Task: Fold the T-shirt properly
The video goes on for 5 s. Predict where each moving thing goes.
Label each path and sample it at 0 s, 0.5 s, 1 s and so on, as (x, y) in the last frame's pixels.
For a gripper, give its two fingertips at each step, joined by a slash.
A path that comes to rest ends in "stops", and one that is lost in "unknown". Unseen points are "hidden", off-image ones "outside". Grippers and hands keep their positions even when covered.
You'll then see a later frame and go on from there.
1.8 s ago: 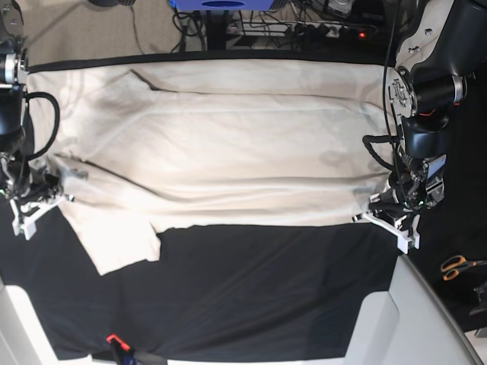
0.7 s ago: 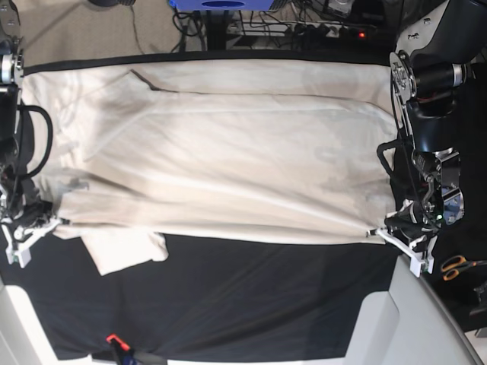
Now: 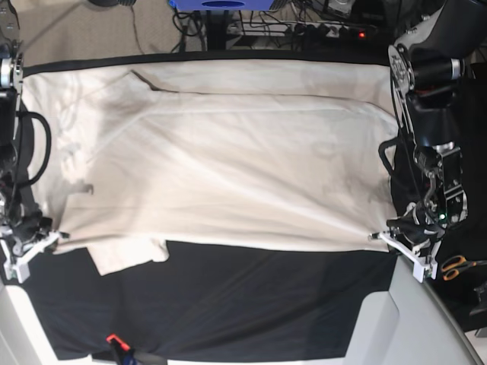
cream T-shirt: (213, 157) (211, 153) (207, 148) (206, 137) (207, 131) (209, 126) (209, 123) stops
robot's left gripper: (394, 250)/(393, 251) (393, 239)/(392, 239) (388, 210)/(387, 210) (394, 195)/(393, 195) (397, 174)/(396, 174) (396, 162)/(395, 162) (393, 148)/(392, 148) (397, 148)/(396, 148) (395, 140)/(394, 140) (395, 135)/(394, 135) (391, 130)/(390, 130)
robot's right gripper: (51, 251)/(50, 251) (59, 245)/(58, 245) (54, 232)/(53, 231) (57, 198)/(56, 198) (50, 177)/(49, 177) (48, 159)/(47, 159) (43, 154)/(42, 155) (42, 149)/(41, 150) (45, 149)/(44, 149) (48, 146)/(47, 146) (55, 148)/(31, 150)

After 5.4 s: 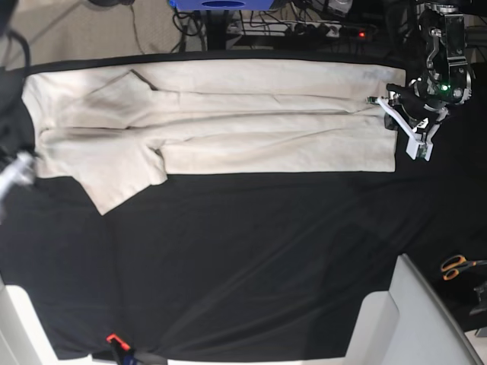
robot's left gripper: (389, 127)/(388, 127) (389, 127)/(387, 127) (398, 129)/(378, 127) (407, 155)/(376, 151) (460, 162)/(430, 166) (464, 147)/(435, 153) (463, 148)/(435, 155) (462, 146)/(434, 153) (462, 146)/(434, 152) (462, 147)/(434, 154) (450, 127)/(420, 129)
robot's right gripper: (32, 189)/(6, 189) (103, 210)/(80, 213) (110, 213)/(86, 215) (110, 211)/(87, 211) (99, 208)/(98, 208) (95, 194)/(94, 194) (81, 139)/(81, 139) (88, 101)/(87, 101) (89, 116)/(88, 116) (107, 117)/(84, 123) (60, 133)/(37, 134)

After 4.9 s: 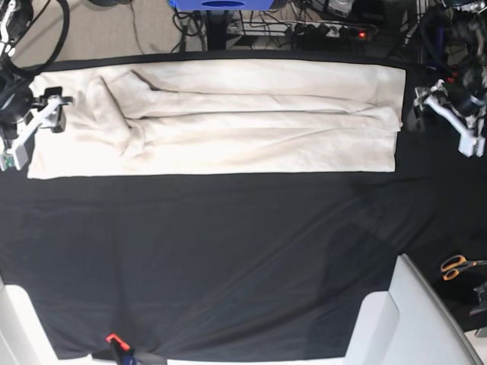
cream T-shirt: (215, 118) (215, 118) (215, 118) (215, 118) (199, 119) (163, 119) (154, 119) stops
robot's left gripper: (444, 131)/(415, 131) (429, 121)/(405, 129) (397, 130)/(373, 135) (375, 127)/(373, 128) (335, 150)/(333, 149) (230, 132)/(228, 130) (187, 132)/(185, 130) (178, 140)/(176, 138) (167, 126)/(166, 125) (146, 149)/(134, 139) (105, 178)/(94, 165)
robot's right gripper: (59, 134)/(36, 135) (62, 133)/(39, 134) (68, 126)/(45, 129) (68, 126)/(45, 129) (72, 119)/(50, 122) (71, 123)/(49, 126) (72, 123)/(49, 126) (72, 123)/(49, 126) (72, 123)/(49, 126) (71, 123)/(49, 126) (77, 122)/(54, 126)

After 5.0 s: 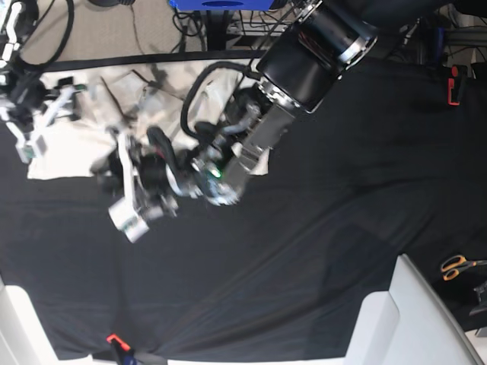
robot's left gripper: (105, 178)/(94, 165) (380, 160)/(380, 160) (451, 86)/(451, 86) (445, 84)/(445, 84) (446, 85)/(445, 85) (446, 91)/(446, 91) (446, 90)/(446, 90) (443, 83)/(442, 83) (443, 84)/(442, 84) (446, 85)/(446, 85) (446, 91)/(446, 91)
robot's right gripper: (77, 122)/(54, 126) (175, 138)/(154, 155) (257, 163)/(257, 163) (241, 166)/(240, 166) (227, 146)/(226, 146) (211, 164)/(210, 164) (235, 158)/(209, 168) (227, 160)/(202, 170) (214, 165)/(213, 166) (225, 154)/(224, 155) (176, 138)/(175, 138)

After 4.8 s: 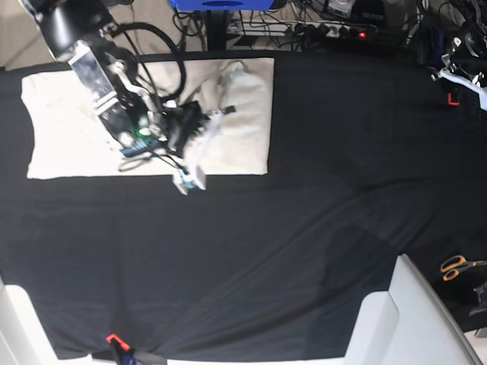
robot's right gripper: (204, 136)/(203, 137) (156, 127)/(155, 127) (137, 113)/(136, 113) (139, 97)/(138, 97) (143, 153)/(117, 149) (149, 164)/(124, 164) (139, 161)/(137, 161) (136, 183)/(135, 183) (123, 178)/(123, 178) (146, 183)/(129, 183) (68, 171)/(44, 168)

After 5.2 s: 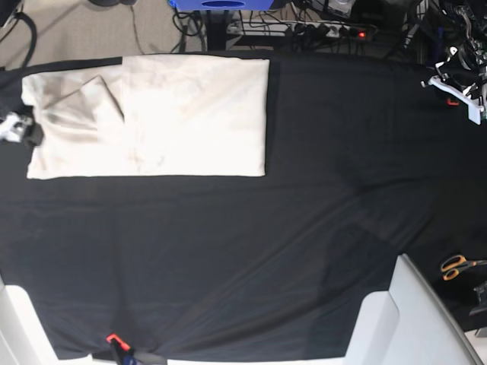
cream T-shirt: (149, 118) (149, 118) (149, 118) (150, 118) (152, 118) (168, 117) (185, 117) (195, 116) (203, 116) (208, 116) (207, 116)
robot's left gripper: (441, 96)/(441, 96) (440, 94)/(440, 94) (440, 94)/(440, 94) (434, 86)/(434, 86) stops
robot's right gripper: (41, 151)/(14, 148) (34, 128)/(14, 117) (68, 127)/(44, 122) (60, 129)/(55, 128) (56, 134)/(53, 135) (123, 130)/(119, 133) (189, 120)/(185, 123) (215, 111)/(211, 114) (241, 118)/(237, 121) (289, 117)/(257, 136) (198, 134)/(197, 134)

